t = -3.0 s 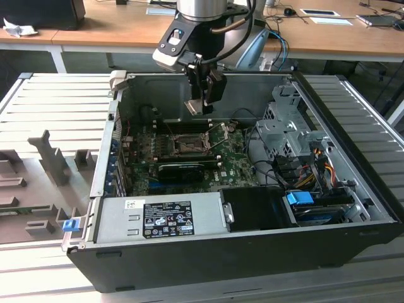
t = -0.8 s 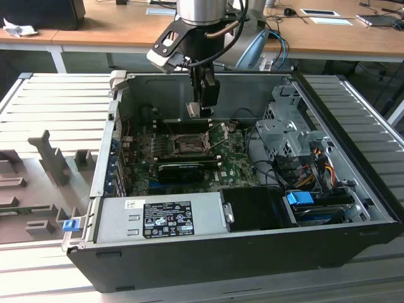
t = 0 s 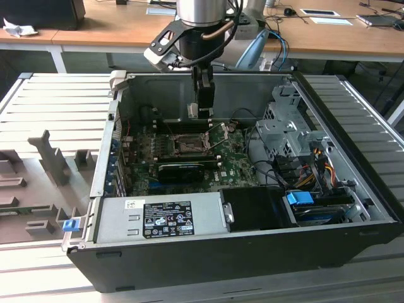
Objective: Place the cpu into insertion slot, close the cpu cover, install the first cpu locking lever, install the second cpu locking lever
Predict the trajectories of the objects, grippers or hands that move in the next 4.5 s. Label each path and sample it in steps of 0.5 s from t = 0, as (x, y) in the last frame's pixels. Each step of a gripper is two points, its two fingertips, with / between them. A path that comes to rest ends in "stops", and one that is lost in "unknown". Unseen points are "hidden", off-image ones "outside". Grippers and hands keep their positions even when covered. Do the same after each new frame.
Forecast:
square silver CPU: (198, 110) (198, 112) (198, 113) (198, 115) (197, 117) (196, 122) (196, 125) (195, 127) stops
gripper: (205, 123)/(202, 109) (204, 124)/(203, 111) (204, 126)/(202, 113) (205, 127)/(201, 114) (205, 131)/(200, 117) (204, 135)/(200, 121) (203, 138)/(200, 124) (203, 141)/(199, 127) stops

